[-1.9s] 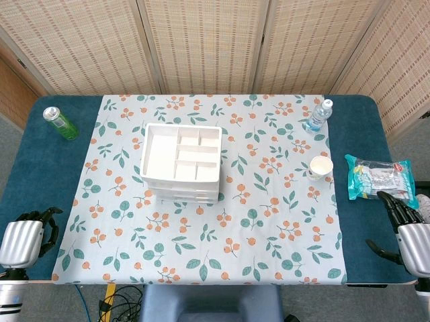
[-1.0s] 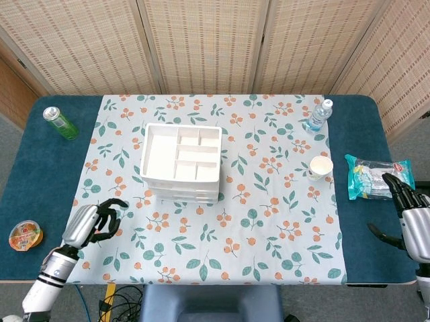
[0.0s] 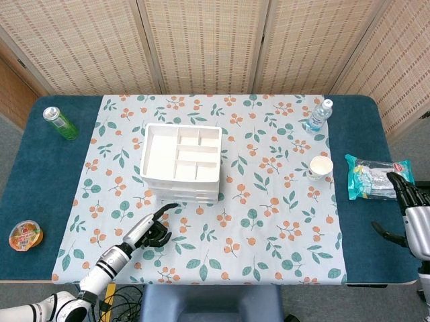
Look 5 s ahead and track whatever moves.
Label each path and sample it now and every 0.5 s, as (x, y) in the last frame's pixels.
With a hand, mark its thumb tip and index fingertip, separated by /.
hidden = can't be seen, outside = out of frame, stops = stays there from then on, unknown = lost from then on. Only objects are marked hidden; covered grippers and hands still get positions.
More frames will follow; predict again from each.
clear plastic drawer: (185, 194) (185, 194) (185, 194) (185, 194) (185, 194) (186, 196) (187, 199) (187, 202) stops
left hand: (171, 233)/(179, 205) (178, 227)/(184, 199) (182, 223)/(186, 196) (186, 221)/(190, 196) (189, 221)/(194, 197) (190, 223)/(196, 200) (190, 227)/(197, 205) (190, 232)/(198, 210) (188, 236)/(197, 213) (183, 240)/(192, 216) (175, 241)/(185, 216)
right hand: (372, 222)/(388, 174) (378, 223)/(396, 175) (382, 222)/(400, 174) (386, 223)/(406, 175) (382, 227)/(398, 179) (378, 229)/(393, 181) (376, 231)/(390, 183) (377, 232)/(391, 184) (377, 233)/(391, 184) stops

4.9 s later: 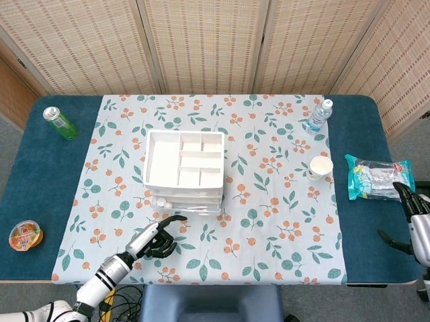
clear plastic drawer: (187, 205) (187, 205) (187, 205) (188, 206) (188, 210) (189, 213) (189, 216) (190, 219) stops
left hand: (176, 243)/(187, 219) (169, 232)/(180, 206) (171, 231)/(182, 210) (172, 232)/(184, 214) (173, 238)/(186, 221) (173, 244)/(186, 227) (173, 249)/(187, 232) (173, 254)/(187, 237) (173, 255)/(187, 234) (166, 248)/(181, 225) (162, 234)/(180, 219)
right hand: (378, 231)/(394, 183) (379, 231)/(395, 182) (380, 231)/(396, 183) (380, 230)/(397, 183) (380, 229)/(396, 182) (380, 230)/(396, 182) (380, 230)/(396, 182) (381, 230)/(397, 182) (382, 230)/(398, 182) (383, 229)/(400, 181) (385, 224)/(402, 175)

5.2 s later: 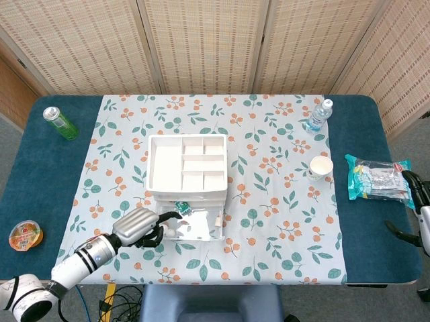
small green and black gadget: (183, 207) (183, 207) (183, 207) (183, 207) (183, 207) (182, 207) (182, 207) (182, 207) (184, 213) (187, 223) (189, 228)
left hand: (162, 227)/(182, 217) (167, 221)/(189, 210) (170, 221)/(189, 209) (171, 219)/(190, 207) (171, 219)/(189, 207) (171, 223)/(187, 217) (174, 223)/(191, 212) (177, 221)/(192, 208) (178, 225)/(191, 213) (180, 228)/(193, 217) (180, 225)/(195, 212)
right hand: (386, 221)/(402, 172) (387, 222)/(405, 172) (389, 224)/(408, 174) (388, 223)/(407, 174) (388, 223)/(406, 174) (389, 223)/(408, 174) stops

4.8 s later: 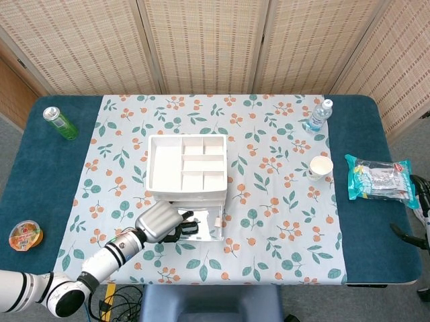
small green and black gadget: (189, 228) (189, 228) (189, 228) (189, 228) (189, 228) (189, 228) hidden hidden hidden (176, 217) (147, 216)
left hand: (179, 226)/(193, 213) (181, 224)/(198, 209) (184, 224)/(203, 211) (186, 229)/(202, 216) (188, 232)/(202, 222) (189, 233)/(204, 224) (190, 233)/(204, 225) (190, 233)/(205, 224) (188, 231)/(203, 221) (172, 222)/(187, 208) (142, 221)/(156, 204)

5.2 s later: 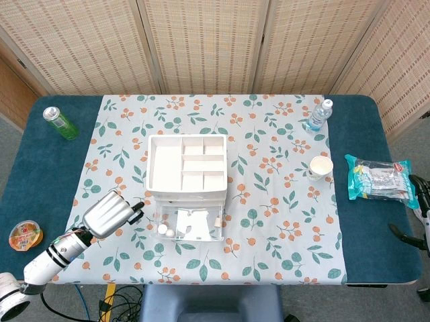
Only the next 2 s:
small green and black gadget: (136, 217) (120, 213) (126, 220) (120, 208) (123, 209)
left hand: (130, 222)/(144, 204) (114, 219)/(126, 199) (120, 225)/(134, 207) (111, 217)/(126, 188) (62, 211)/(60, 179)
right hand: (389, 225)/(409, 176) (389, 226)/(411, 177) (389, 227)/(410, 178) (390, 227)/(410, 178) (379, 231)/(389, 182)

